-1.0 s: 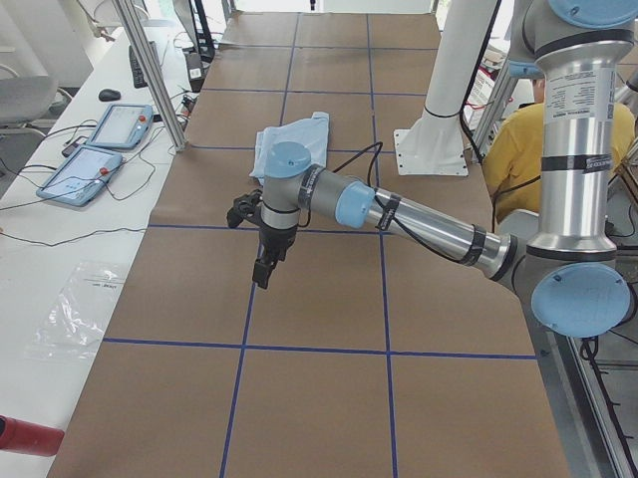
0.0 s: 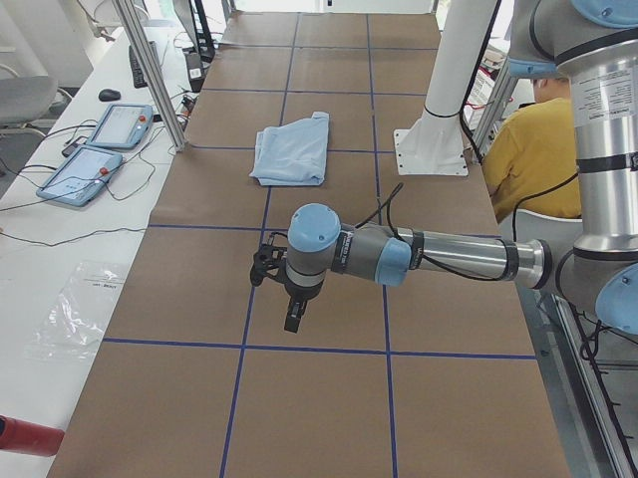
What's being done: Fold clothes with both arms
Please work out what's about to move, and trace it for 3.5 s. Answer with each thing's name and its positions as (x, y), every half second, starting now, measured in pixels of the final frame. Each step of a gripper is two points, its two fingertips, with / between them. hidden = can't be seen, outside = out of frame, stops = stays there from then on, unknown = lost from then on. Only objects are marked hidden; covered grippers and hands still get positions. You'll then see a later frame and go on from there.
robot's left gripper: (293, 326)/(303, 293) (299, 343)/(307, 309) (303, 346)/(310, 310) (300, 344)/(308, 309) (292, 339)/(303, 305) (293, 339)/(304, 305) stops

